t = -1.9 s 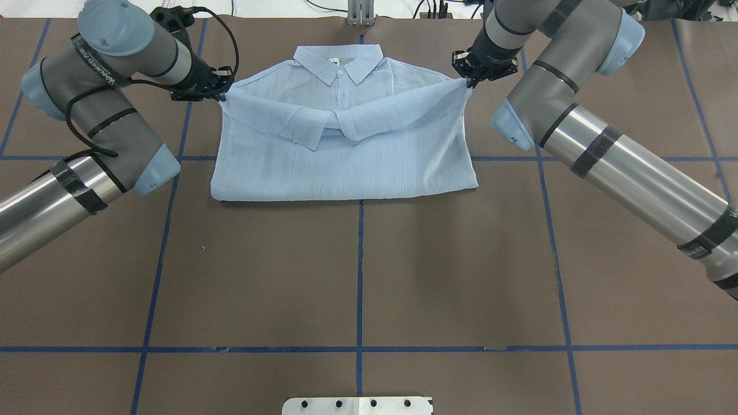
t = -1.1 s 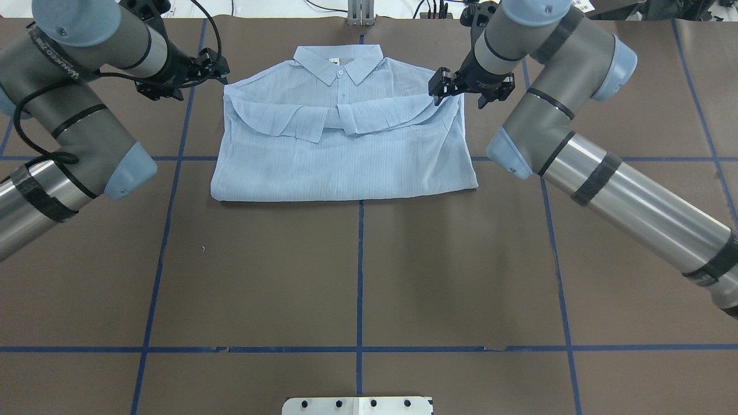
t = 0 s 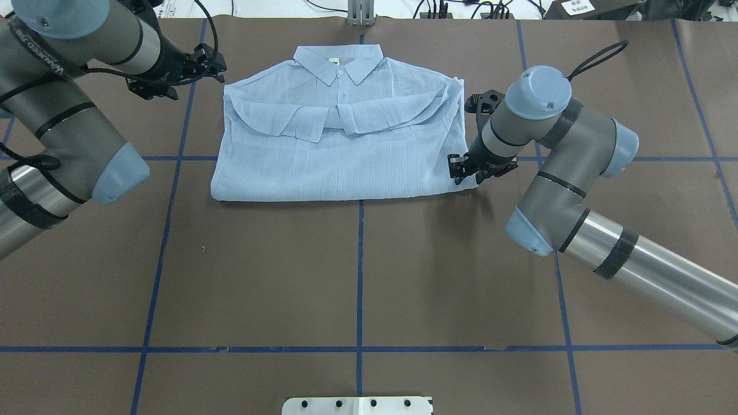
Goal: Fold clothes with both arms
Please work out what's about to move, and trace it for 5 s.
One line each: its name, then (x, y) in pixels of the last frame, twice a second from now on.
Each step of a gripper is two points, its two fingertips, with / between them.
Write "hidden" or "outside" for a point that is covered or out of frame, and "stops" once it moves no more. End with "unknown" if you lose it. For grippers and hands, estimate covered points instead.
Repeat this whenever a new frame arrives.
light blue collared shirt: (344, 131) (344, 131) (379, 156) (425, 208) (451, 245) (453, 259) (454, 270) stops
robot's left gripper: (177, 95)/(220, 79) (177, 95)/(220, 79) (177, 93)/(220, 77) (175, 95)/(217, 78) (176, 99)/(219, 81) (215, 146)/(257, 130) (271, 234)/(312, 218) (290, 239)/(325, 225) (293, 241)/(325, 229) (299, 249)/(327, 239) (317, 248)/(318, 247)
robot's right gripper: (456, 180)/(477, 180) (463, 181)/(463, 181) (507, 207)/(508, 207) (550, 285)/(551, 284) (557, 404)/(557, 404) (511, 381)/(539, 368) (483, 300)/(526, 287) (483, 285)/(526, 273) (485, 280)/(529, 268) (487, 276)/(530, 265) (490, 268)/(534, 258)

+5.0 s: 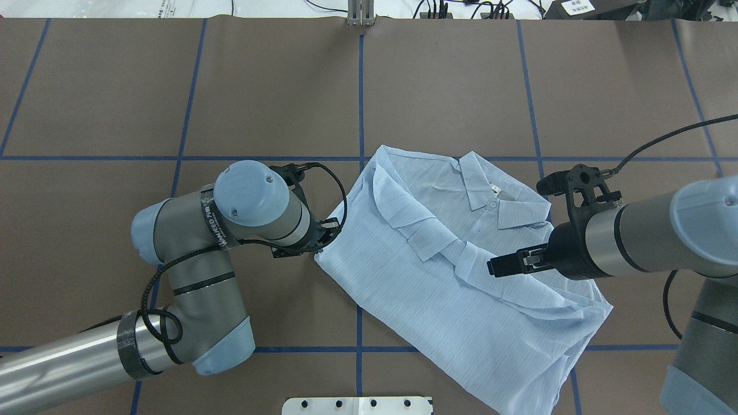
light blue collared shirt: (457, 270) (432, 246) (407, 222) (389, 205) stops
robot's left gripper: (317, 247)/(318, 247) (301, 188)/(302, 188) (301, 114)/(301, 114) (298, 77)/(298, 77) (296, 80)/(311, 73) (265, 91)/(302, 78) (226, 115)/(267, 102) (224, 124)/(266, 112) stops
robot's right gripper: (490, 267)/(534, 258) (496, 250)/(540, 242) (498, 237)/(542, 231) (490, 231)/(533, 225) (485, 229)/(528, 223) (454, 228)/(497, 221) (402, 251)/(445, 239) (393, 271)/(434, 253) (400, 278)/(439, 259) (421, 268)/(459, 248) (513, 252)/(553, 230)

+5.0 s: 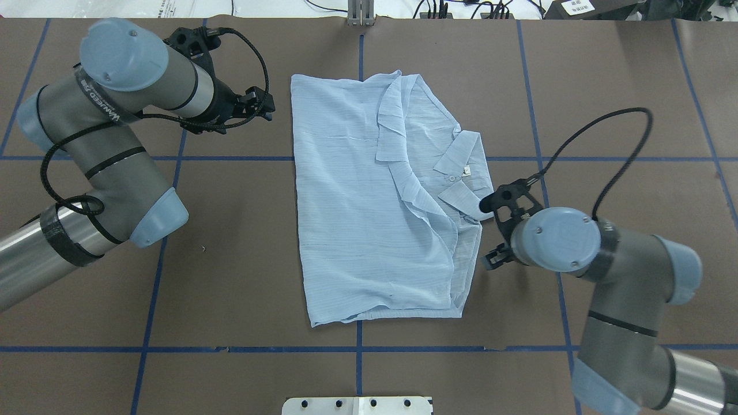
light blue collared shirt: (385, 203) (385, 203) (385, 203) (385, 203) (385, 203) (385, 203) (395, 202) (404, 201) stops
robot's left gripper: (227, 129)/(269, 117) (228, 129)/(270, 117) (226, 130)/(268, 119) (226, 131)/(268, 119) (229, 134)/(271, 123) (235, 139)/(277, 127) (240, 141)/(282, 128) (242, 140)/(283, 127) (248, 147)/(290, 134) (299, 227)/(340, 207) (325, 301)/(363, 276)
robot's right gripper: (515, 251)/(555, 229) (469, 218)/(508, 196) (404, 199)/(441, 177) (400, 213)/(435, 191) (411, 217)/(445, 195) (449, 199)/(482, 176) (508, 183)/(542, 160) (486, 161)/(521, 138) (443, 143)/(479, 123) (449, 173)/(488, 160) (449, 188)/(490, 181)

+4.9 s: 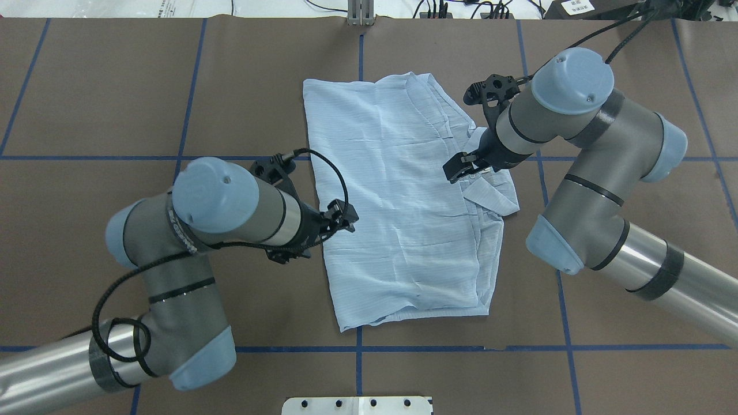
robot's left gripper: (323, 290)/(362, 265) (330, 319)/(367, 294) (334, 328)/(369, 304) (334, 318)/(364, 297) (337, 312)/(361, 295) (353, 306)/(357, 303) (356, 298)/(356, 298) (353, 289)/(353, 289) stops
robot's right gripper: (450, 186)/(491, 179) (446, 191)/(488, 186) (444, 193)/(486, 187) (445, 193)/(487, 187) (446, 193)/(488, 188) (447, 193)/(489, 188) (439, 202)/(482, 200) (424, 222)/(467, 233) (436, 244)/(478, 259) (442, 263)/(484, 276) (444, 272)/(486, 285)

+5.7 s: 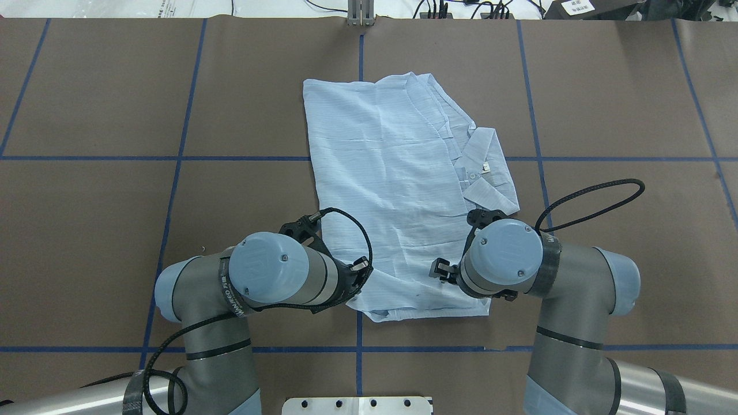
light blue collared shirt: (404, 201) (404, 201) (404, 201) (404, 201) (404, 201) (404, 201) (404, 201) (402, 206) (386, 253) (376, 266) (374, 246)
robot's left gripper: (356, 289)/(356, 289) (357, 289)/(357, 289) (358, 289)/(358, 289) (359, 289)/(359, 289) (359, 289)/(360, 289) (359, 289)/(359, 289) (362, 290)/(363, 290) (353, 322)/(353, 322) (338, 393)/(339, 393) (311, 331)/(311, 331) (291, 247)/(292, 246)
robot's right gripper: (445, 279)/(488, 292) (440, 294)/(483, 305) (441, 294)/(485, 306) (443, 293)/(486, 304) (454, 296)/(475, 302) (461, 295)/(461, 295) (455, 287)/(455, 287) (445, 306)/(445, 306) (433, 355)/(433, 355) (411, 294)/(411, 294) (392, 232)/(392, 232)

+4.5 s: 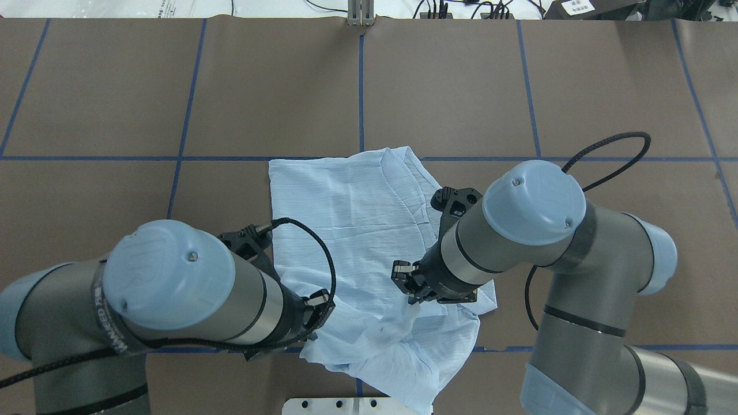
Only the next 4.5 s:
light blue collared shirt: (376, 267) (374, 246) (370, 238) (365, 229) (363, 223) (360, 220) (359, 215) stops
robot's left gripper: (313, 337)/(313, 336) (292, 250)/(292, 250) (287, 209)/(287, 208) (281, 183)/(281, 183) (289, 174)/(289, 174) (282, 160)/(282, 160) (284, 153)/(291, 148) (258, 141)/(292, 116) (237, 135)/(275, 111) (204, 133)/(247, 112)
robot's right gripper: (412, 299)/(413, 299) (393, 234)/(393, 234) (386, 193)/(387, 193) (382, 171)/(383, 171) (379, 165)/(379, 165) (383, 166)/(383, 167) (382, 165)/(383, 165) (371, 149)/(392, 153) (344, 159)/(387, 166) (317, 243)/(360, 238)

